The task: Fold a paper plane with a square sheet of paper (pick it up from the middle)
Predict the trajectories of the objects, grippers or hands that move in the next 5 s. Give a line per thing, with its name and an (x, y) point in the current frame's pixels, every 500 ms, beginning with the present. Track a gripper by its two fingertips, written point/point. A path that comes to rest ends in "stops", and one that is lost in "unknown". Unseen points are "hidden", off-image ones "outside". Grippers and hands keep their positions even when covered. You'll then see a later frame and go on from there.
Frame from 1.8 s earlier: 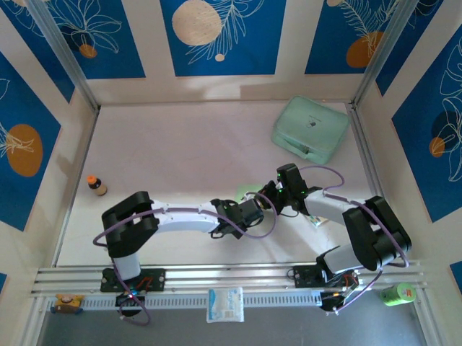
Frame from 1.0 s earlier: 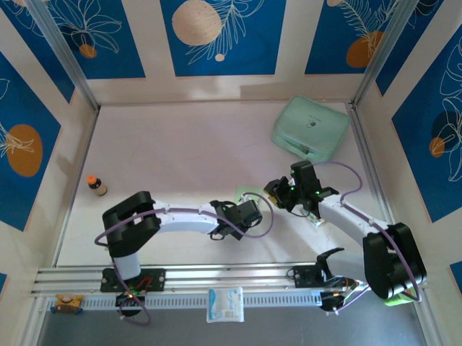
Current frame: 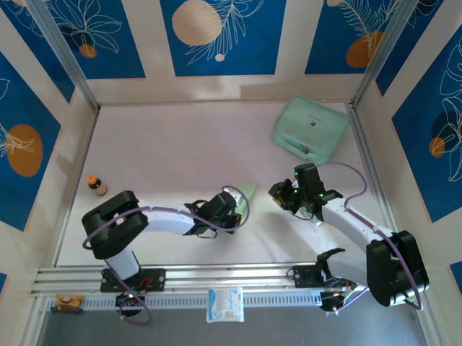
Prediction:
robot's right gripper: (271, 193)/(275, 198) (260, 195)/(263, 197) (247, 202)/(249, 203) (242, 200)/(242, 201) stops

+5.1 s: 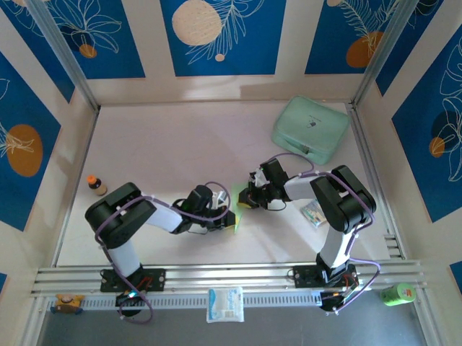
robot's left gripper: (237, 224)/(238, 223) (236, 228)/(237, 228) (236, 230)/(236, 230) (236, 232)/(236, 232) (231, 233)/(232, 233) (246, 216)/(246, 216) (243, 218)/(244, 218) (239, 225)/(240, 225) (232, 236)/(232, 236) (234, 219)/(234, 219) (242, 213)/(242, 213)

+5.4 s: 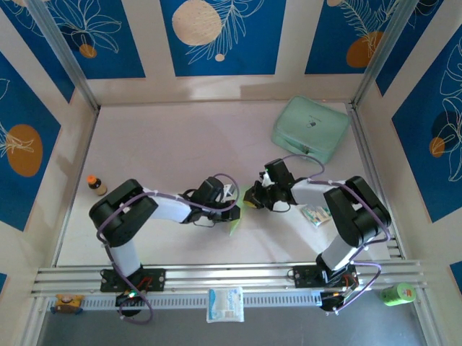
robot's right gripper: (245, 200)/(246, 201) (242, 200)/(243, 200) (247, 200)/(248, 201) (254, 188)/(255, 189) (241, 198)/(242, 198) (243, 210)/(244, 210) (248, 203)/(248, 203) (242, 203)/(242, 204) (250, 193)/(250, 194) (258, 183)/(258, 184) (249, 184)/(250, 184)

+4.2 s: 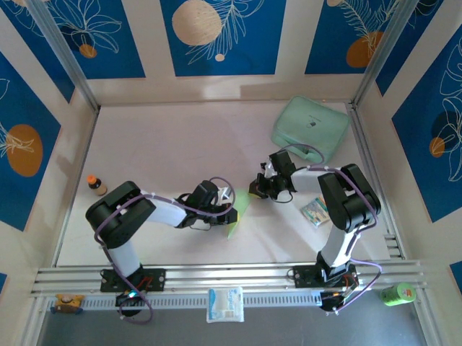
robot's left gripper: (238, 219)/(238, 219) (238, 220)/(238, 220) (238, 220)/(238, 219) (241, 218)/(241, 218) (244, 216)/(245, 216) (238, 224)/(238, 224) (225, 237)/(225, 237) (219, 222)/(220, 222) (224, 211)/(225, 210) (228, 210)/(230, 209) (227, 213)/(230, 213)
robot's right gripper: (251, 192)/(251, 192) (259, 180)/(260, 180) (246, 195)/(246, 195) (248, 200)/(248, 200) (248, 200)/(248, 200) (247, 200)/(248, 200) (247, 200)/(248, 200) (247, 200)/(248, 200) (248, 199)/(249, 199) (248, 207)/(251, 208) (248, 211)/(250, 212)

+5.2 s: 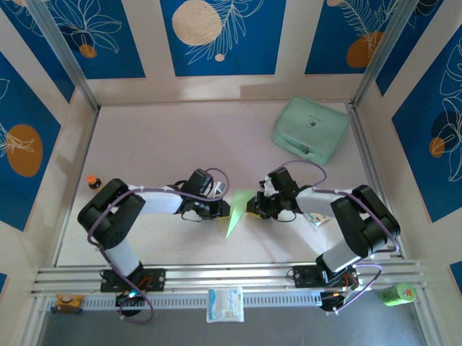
green folded paper plane: (238, 208) (239, 208) (239, 207) (237, 204) (220, 197) (210, 199) (211, 200) (213, 202) stops
robot's left gripper: (227, 215)/(230, 214) (229, 217)/(232, 217) (231, 218)/(235, 217) (234, 218)/(236, 218) (215, 203)/(216, 203) (205, 207)/(206, 207) (205, 210)/(206, 210) (206, 212)/(209, 212) (210, 210)/(210, 210) (210, 212)/(211, 212) (209, 213)/(212, 214)

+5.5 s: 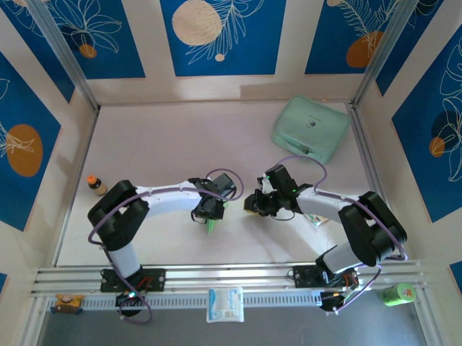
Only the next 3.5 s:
robot's left gripper: (209, 214)/(214, 214) (208, 213)/(218, 214) (210, 210)/(221, 211) (203, 196)/(217, 195) (161, 190)/(181, 187) (127, 183)/(153, 181) (133, 172)/(159, 173) (131, 167)/(157, 166)
robot's right gripper: (245, 208)/(248, 210) (246, 205)/(249, 206) (251, 201)/(255, 203) (266, 186)/(273, 188) (291, 170)/(303, 172) (299, 171)/(315, 171) (292, 163)/(315, 162) (293, 161)/(317, 161)

